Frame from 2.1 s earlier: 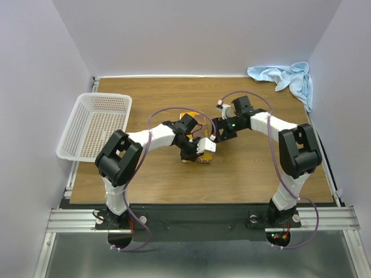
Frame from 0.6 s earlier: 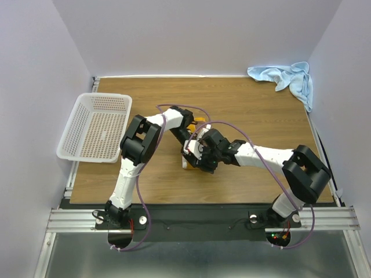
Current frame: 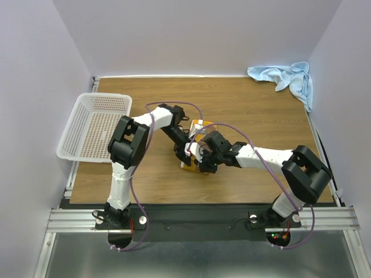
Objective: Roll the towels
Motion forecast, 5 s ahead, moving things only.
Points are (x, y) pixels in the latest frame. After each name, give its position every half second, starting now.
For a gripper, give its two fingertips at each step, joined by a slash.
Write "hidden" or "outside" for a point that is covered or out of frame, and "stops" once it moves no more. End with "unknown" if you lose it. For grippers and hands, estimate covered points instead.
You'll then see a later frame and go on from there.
robot's left gripper: (190, 160)/(190, 165) (168, 142)/(171, 151) (186, 159)/(183, 175) (192, 162)/(188, 175) (192, 168)/(191, 171) (195, 165)/(194, 168) (196, 164)/(195, 166) (196, 163)/(196, 165) (195, 163)/(195, 164) (190, 157)/(190, 164) (165, 131)/(170, 144)
robot's right gripper: (201, 171)/(201, 171) (203, 173)/(203, 173) (200, 173)/(200, 173) (199, 175)/(199, 175) (201, 174)/(201, 174) (210, 144)/(216, 141) (223, 146)/(229, 138) (206, 162)/(209, 151) (200, 171)/(202, 159) (200, 166)/(200, 166) (200, 170)/(200, 169)

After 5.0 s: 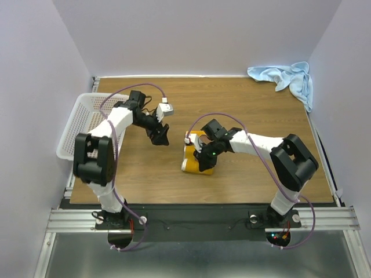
orange patterned towel: (198, 153) (195, 156) (195, 157) (195, 157) (196, 156) (193, 154) (192, 153) (191, 153) (188, 153) (188, 155) (188, 159)
robot's left gripper: (165, 131)/(170, 144) (177, 152)/(177, 172) (192, 163)/(187, 180) (192, 169)/(191, 172) (191, 168)/(191, 170) (191, 164)/(191, 165) (190, 160)/(190, 161) (189, 159)/(189, 160) (185, 157)/(185, 159) (167, 136)/(170, 146) (179, 151)/(179, 170)
robot's right gripper: (200, 170)/(200, 169) (197, 171)/(197, 171) (197, 173)/(198, 173) (198, 172)/(199, 172) (202, 160)/(205, 161) (217, 135)/(223, 132) (206, 150)/(212, 142) (194, 167)/(198, 154) (193, 163)/(193, 162) (193, 163)/(193, 163) (192, 168)/(192, 168)

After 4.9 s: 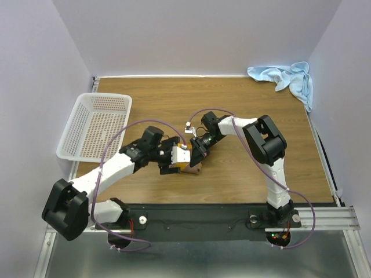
robot's left gripper: (177, 149)/(177, 168) (184, 156)/(182, 172) (183, 162)/(182, 170) (181, 159)/(180, 165) (181, 159)/(181, 162) (181, 161)/(181, 163) (178, 157)/(178, 163) (161, 132)/(165, 146) (174, 149)/(173, 169) (190, 157)/(185, 175) (191, 162)/(189, 170)
robot's right gripper: (192, 167)/(192, 167) (193, 168)/(193, 168) (194, 166)/(196, 166) (208, 143)/(213, 142) (200, 149)/(207, 136) (189, 167)/(192, 149) (191, 161)/(191, 159) (193, 162)/(193, 160) (191, 168)/(192, 168) stops

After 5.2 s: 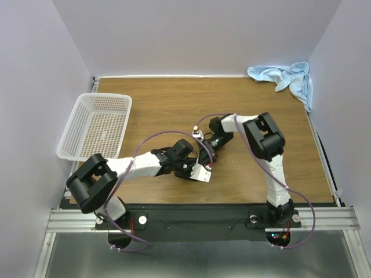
orange patterned towel: hidden hidden hidden (108, 109) (115, 120) (115, 119) (113, 119) stops
robot's left gripper: (192, 166)/(190, 174) (183, 142)/(184, 149) (117, 83)/(124, 86) (109, 110)/(115, 110) (113, 116)/(119, 116) (113, 117)/(119, 117) (107, 115)/(121, 114) (102, 88)/(120, 91) (131, 85)/(148, 94) (133, 89)/(150, 99) (134, 93)/(150, 103)
robot's right gripper: (199, 169)/(201, 170) (226, 126)/(235, 127) (227, 128)/(238, 128) (228, 128)/(239, 129) (228, 129)/(238, 130) (228, 129)/(238, 130) (228, 129)/(238, 130) (237, 109)/(250, 108) (261, 93)/(276, 93) (272, 91)/(288, 92) (286, 89)/(301, 90)

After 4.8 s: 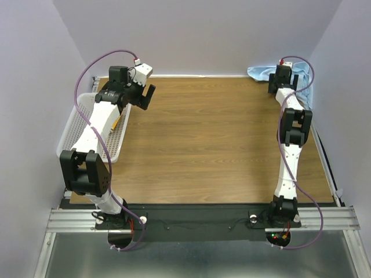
light blue towel: (288, 81) (287, 81) (283, 84) (240, 122) (218, 142) (216, 143) (217, 143) (219, 143) (215, 144) (212, 145) (212, 145)
robot's left gripper: (133, 92)/(150, 101) (135, 95)/(151, 104) (136, 93)/(153, 101) (137, 95)/(154, 103) (153, 110)/(167, 118) (172, 114)/(183, 122) (195, 107)/(206, 116) (193, 121)/(194, 122) (167, 147)/(173, 154) (158, 98)/(168, 100) (167, 111)/(175, 109)
robot's right gripper: (279, 90)/(295, 91) (295, 92)/(299, 92) (282, 100)/(282, 100) (216, 138)/(216, 138) (219, 141)/(226, 134) (247, 134)/(257, 131) (241, 139)/(244, 139) (253, 133)/(253, 133) (267, 128)/(267, 128) (267, 124)/(267, 124) (267, 124)/(267, 124)

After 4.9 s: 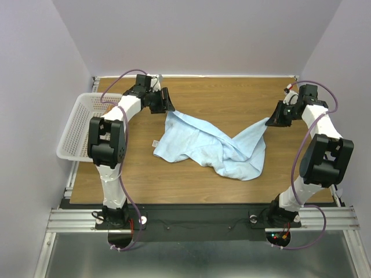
light blue towel: (212, 145) (212, 145) (212, 145) (212, 145) (219, 131) (228, 119) (229, 124) (216, 138) (213, 134) stops
robot's left gripper: (166, 111)/(175, 110) (170, 108)/(178, 106) (167, 110)/(175, 107) (170, 110)/(174, 108) (171, 99)/(171, 99) (144, 64)/(144, 64) (140, 88)/(140, 88) (151, 98)/(151, 98) (148, 91)/(161, 87) (152, 118)/(153, 118) (148, 138)/(148, 138)
robot's right gripper: (267, 124)/(267, 124) (267, 124)/(267, 124) (267, 125)/(267, 125) (266, 125)/(266, 125) (282, 112)/(282, 112) (313, 90)/(313, 90) (324, 94)/(324, 94) (289, 114)/(289, 114) (275, 100)/(287, 107) (280, 135)/(281, 135) (273, 162)/(273, 162)

